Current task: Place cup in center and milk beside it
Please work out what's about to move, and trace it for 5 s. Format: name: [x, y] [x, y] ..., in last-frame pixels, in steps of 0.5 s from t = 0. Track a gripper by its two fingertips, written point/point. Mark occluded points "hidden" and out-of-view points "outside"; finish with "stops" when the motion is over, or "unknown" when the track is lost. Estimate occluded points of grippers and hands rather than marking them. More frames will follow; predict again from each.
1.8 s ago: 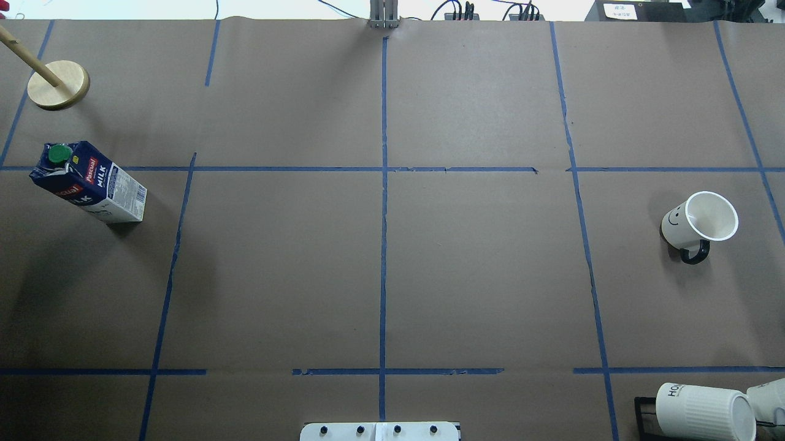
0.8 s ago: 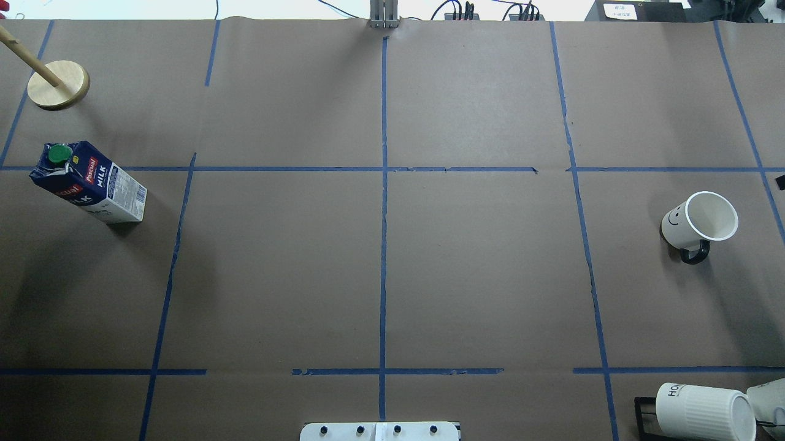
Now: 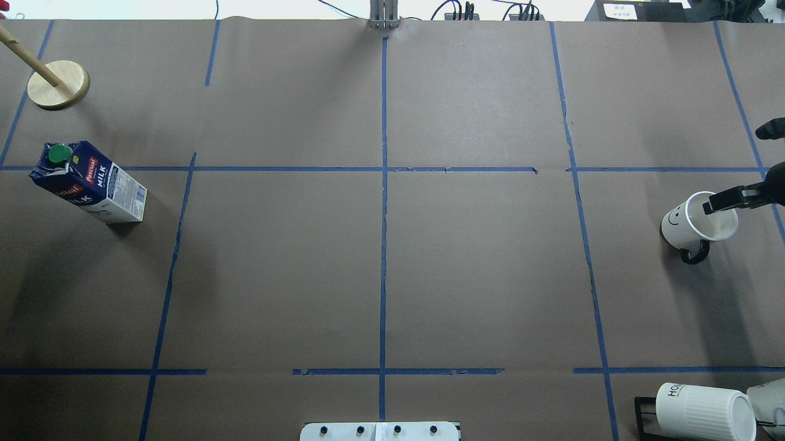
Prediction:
white mug with black handle: [700, 224] [700, 224] [692, 220] [634, 180] [539, 163] [451, 166] [408, 175] [403, 181] stops
robot's right gripper: [705, 209]/[746, 203] [696, 220]/[725, 216] [703, 218]/[706, 218] [667, 191]/[669, 190] [551, 156]/[553, 156] [460, 163]/[462, 163] [425, 171]/[427, 171] [416, 178]/[424, 176] [418, 149]/[458, 143] [525, 78]/[568, 72] [698, 71]/[739, 60]

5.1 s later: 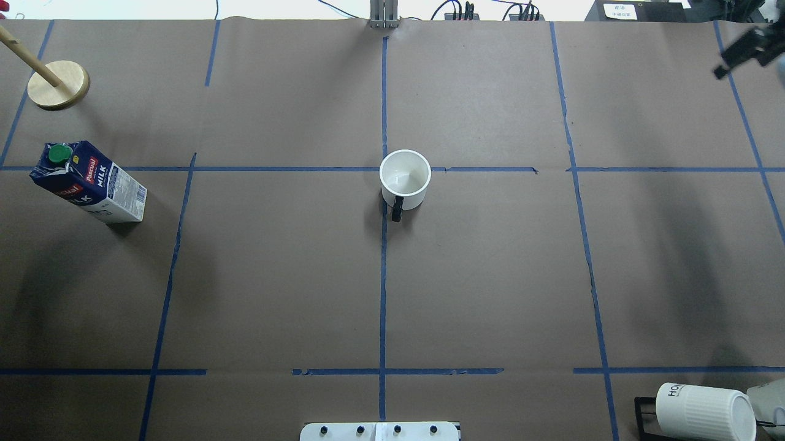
blue and white milk carton: [91, 183] [91, 183] [91, 183] [91, 183] [94, 181] [99, 179] [103, 177] [162, 147] [246, 134] [327, 153] [355, 170]
robot's left gripper: outside outside outside outside/[42, 145] [15, 152]/[71, 148] [41, 166]/[92, 163] [67, 165]/[104, 164] [121, 124]/[145, 123] [233, 105]/[257, 103] [316, 137]/[338, 136] [342, 155]/[363, 153]
robot's right gripper: [715, 77]/[755, 65] outside outside stops

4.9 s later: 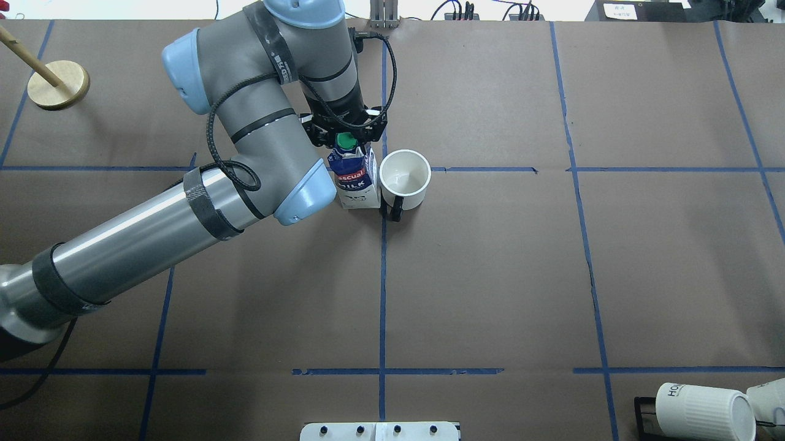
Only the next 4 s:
robot's left gripper: [340, 153]/[362, 151] [331, 154]/[375, 151] [319, 118]/[370, 113] [184, 86]/[237, 88] outside/[29, 122] outside outside outside outside

